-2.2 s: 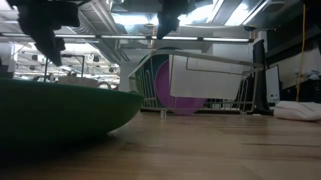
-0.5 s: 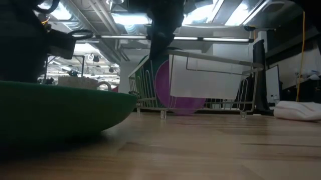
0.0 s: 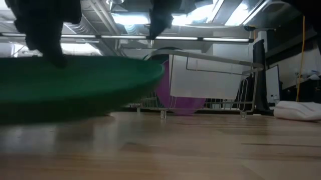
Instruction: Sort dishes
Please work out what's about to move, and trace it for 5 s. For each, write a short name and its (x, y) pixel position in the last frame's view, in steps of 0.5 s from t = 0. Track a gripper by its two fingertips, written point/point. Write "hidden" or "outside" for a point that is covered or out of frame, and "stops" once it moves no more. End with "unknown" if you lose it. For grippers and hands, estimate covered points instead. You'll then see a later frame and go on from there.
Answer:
green plate: (58, 89) (91, 30) (108, 28) (124, 28) (134, 22) (145, 25) (155, 31) (154, 29) (161, 28) (168, 38) (172, 56)
robot's left gripper: (65, 66)/(65, 66) (84, 30)/(84, 29) (92, 30)/(92, 30) (100, 20)/(100, 20) (110, 9)/(110, 9) (110, 9)/(111, 8) (108, 7)/(112, 7) outside (93, 2)/(96, 2) (88, 10)/(92, 9) (88, 10)/(91, 9)
robot's right gripper: (152, 34)/(152, 40) (152, 18)/(154, 23) outside/(157, 0) (156, 2)/(160, 7) (159, 8)/(162, 12) (162, 11)/(163, 12) (169, 11)/(170, 11) (164, 4)/(164, 4) (168, 1)/(169, 0) (169, 15)/(169, 14) (170, 32)/(170, 32)

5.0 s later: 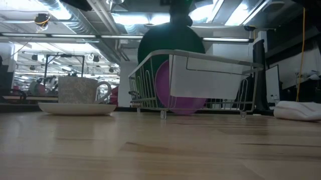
green plate: (172, 56) (171, 62) (169, 66) (168, 69) (169, 70) (171, 72) (173, 75) stops
robot's left gripper: (88, 10)/(91, 9) (82, 17)/(85, 17) (77, 22)/(80, 22) stops
robot's right gripper: (170, 32)/(170, 32) (168, 41)/(168, 41) (166, 45)/(166, 44) (166, 45)/(165, 44) (168, 45)/(167, 41) (175, 49)/(174, 45) (176, 52)/(176, 49) (178, 54)/(178, 51) (177, 54)/(176, 51) (176, 51)/(175, 47) (178, 48)/(177, 44)

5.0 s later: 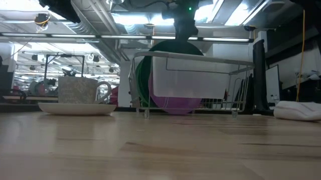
patterned mug: (81, 92) (81, 92) (81, 92) (81, 92) (81, 92) (81, 92) (78, 92) (72, 88) (80, 76) (83, 82) (85, 91)
robot's left gripper: (77, 22)/(80, 22) (77, 22)/(80, 22) (88, 26)/(88, 23) (104, 58)/(102, 58) (105, 75)/(103, 75) (105, 89)/(103, 89) (104, 92)/(103, 92) (96, 88)/(95, 88) (103, 71)/(103, 71) (106, 70)/(107, 70) (102, 84)/(103, 84)
robot's right gripper: (178, 48)/(177, 44) (180, 37)/(179, 35) (184, 31)/(182, 30) (198, 17)/(194, 25) (203, 10)/(196, 19) stops

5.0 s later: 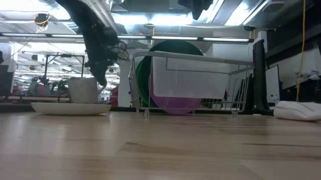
patterned mug: (85, 91) (84, 97) stops
white plate: (71, 109) (71, 109) (71, 109) (71, 109) (71, 109) (71, 109) (71, 109) (75, 109) (87, 102) (96, 74) (98, 42)
robot's left gripper: (102, 84)/(103, 84) (102, 93)/(103, 94) (102, 92)/(105, 93) (87, 76)/(90, 76) (59, 70)/(63, 69) (54, 94)/(59, 94) (47, 107)/(53, 107) (52, 111)/(55, 111) (71, 105)/(71, 105) (81, 74)/(81, 74) (83, 43)/(84, 43)
robot's right gripper: (204, 11)/(195, 20) (204, 11)/(195, 20) (204, 11)/(195, 20) (203, 11)/(195, 20) (200, 10)/(192, 19) (200, 10)/(192, 19) (200, 10)/(192, 19) (200, 10)/(192, 19) (200, 10)/(192, 19) (189, 15)/(183, 21) (156, 14)/(158, 19)

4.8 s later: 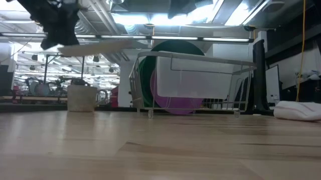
white plate: (96, 48) (102, 34) (107, 24) (109, 18) (112, 19) (119, 21) (127, 23) (136, 25) (156, 29) (175, 41) (176, 55)
robot's left gripper: (81, 53)/(81, 53) (85, 32)/(85, 32) (88, 25)/(88, 25) (89, 23)/(90, 23) (91, 21)/(91, 21) (90, 22)/(93, 20) (92, 13)/(96, 10) (95, 6)/(97, 3) (93, 13)/(94, 10) (89, 23)/(90, 21) (86, 30)/(86, 28)
robot's right gripper: (173, 17)/(170, 20) (145, 10)/(151, 16) (136, 1)/(141, 8) (132, 8)/(137, 16) (131, 16)/(133, 18) (135, 21)/(136, 22) (141, 16)/(141, 17) (154, 23)/(154, 23) (169, 22)/(170, 22) (183, 28)/(183, 27) (180, 39)/(180, 38)

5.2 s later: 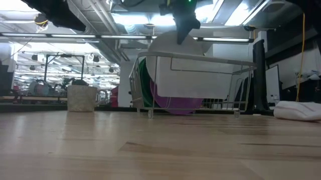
white plate: (176, 61) (176, 64) (176, 73) (177, 74) (178, 76) (180, 79) (181, 82) stops
robot's left gripper: (85, 31)/(86, 29) (84, 33)/(84, 31) (82, 36)/(82, 34) (81, 37)/(80, 35) (81, 37)/(80, 35) (81, 37)/(81, 35) (78, 28)/(76, 25) (78, 18)/(74, 13) (94, 41)/(91, 36) (93, 60)/(90, 56) (93, 61)/(89, 56)
robot's right gripper: (179, 43)/(179, 42) (178, 45)/(178, 45) (177, 55)/(177, 54) (178, 56)/(178, 55) (185, 58)/(184, 56) (186, 53)/(184, 51) (189, 16)/(190, 18) outside (214, 12)/(217, 16) (217, 18)/(219, 25) (219, 21)/(219, 30)

